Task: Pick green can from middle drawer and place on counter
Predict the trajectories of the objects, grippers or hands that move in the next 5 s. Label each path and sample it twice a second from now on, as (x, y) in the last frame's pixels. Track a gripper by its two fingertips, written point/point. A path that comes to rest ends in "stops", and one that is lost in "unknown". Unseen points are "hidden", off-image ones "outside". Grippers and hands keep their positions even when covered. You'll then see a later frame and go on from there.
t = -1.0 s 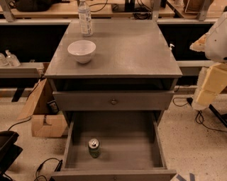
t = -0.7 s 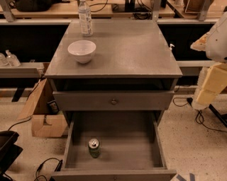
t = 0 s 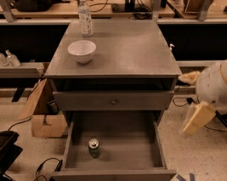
robot gripper: (178, 78)/(182, 135) (166, 99)/(165, 151) (156, 103)/(148, 148) (154, 104)/(146, 149) (136, 107)/(130, 151) (116, 112)/(112, 153) (105, 118)/(103, 157) (97, 124)/(96, 161) (87, 134)/(87, 160) (85, 138)/(85, 157) (89, 140)/(89, 154)

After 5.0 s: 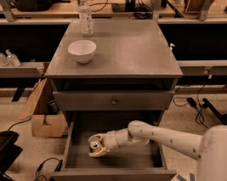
green soda can: (95, 148) (115, 139) (135, 122) (144, 94) (143, 69) (140, 53) (141, 49) (144, 33) (145, 20) (142, 21) (137, 28)
robot gripper: (89, 140)/(89, 154) (108, 128)/(108, 143) (128, 110)/(128, 124) (139, 80)/(136, 93) (141, 54)/(136, 65) (139, 37)/(132, 47) (139, 33)/(133, 43) (141, 19)/(135, 25) (142, 7)/(137, 13) (139, 10)/(135, 15) (133, 17)/(128, 22)

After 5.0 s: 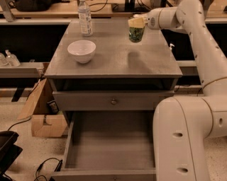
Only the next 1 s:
green soda can: (137, 28) (135, 32) (134, 33)
robot gripper: (133, 17)/(128, 22) (131, 21)/(127, 26) (130, 22)/(126, 27)

